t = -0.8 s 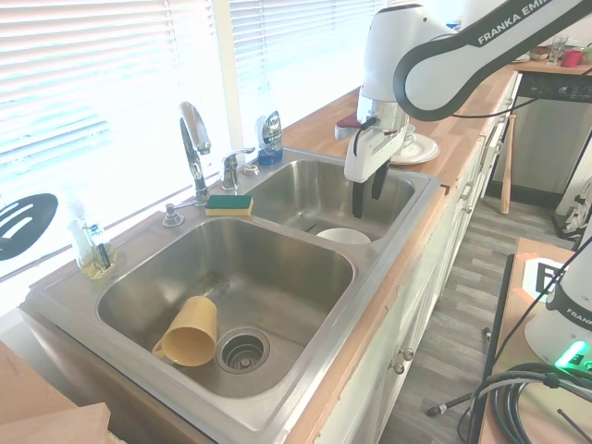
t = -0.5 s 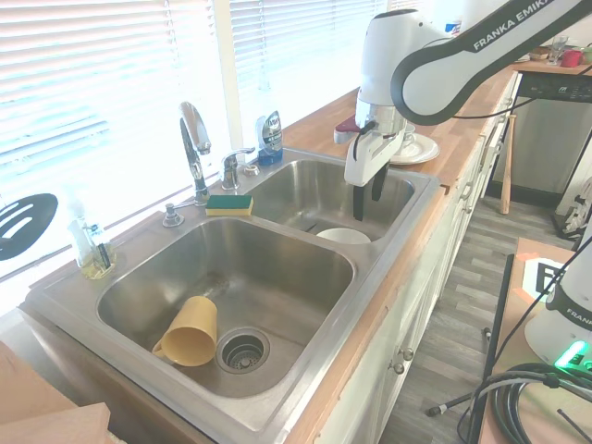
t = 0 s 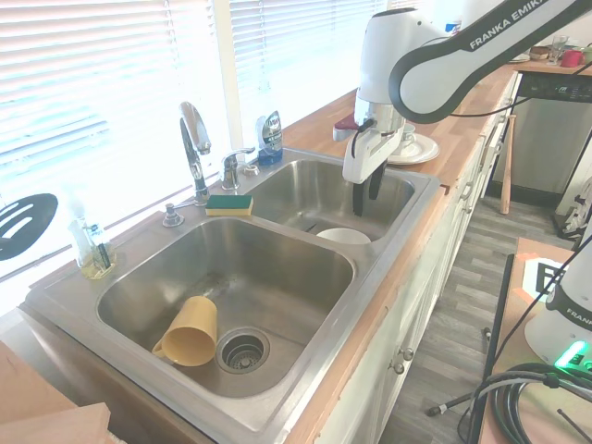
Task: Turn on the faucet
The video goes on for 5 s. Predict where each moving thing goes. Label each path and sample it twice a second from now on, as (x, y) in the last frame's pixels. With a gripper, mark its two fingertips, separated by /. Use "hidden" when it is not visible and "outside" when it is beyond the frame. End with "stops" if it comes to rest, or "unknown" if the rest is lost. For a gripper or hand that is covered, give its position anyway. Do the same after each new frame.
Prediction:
gripper: (374, 198)/(359, 216) (372, 201)/(363, 211) (362, 202)/(360, 204) (319, 182)/(319, 182) (276, 172)/(276, 172) (258, 166)/(258, 166) (248, 157)/(248, 157) (237, 142)/(237, 142) (241, 144)/(241, 144) (280, 179)/(280, 179) (313, 192)/(313, 192)

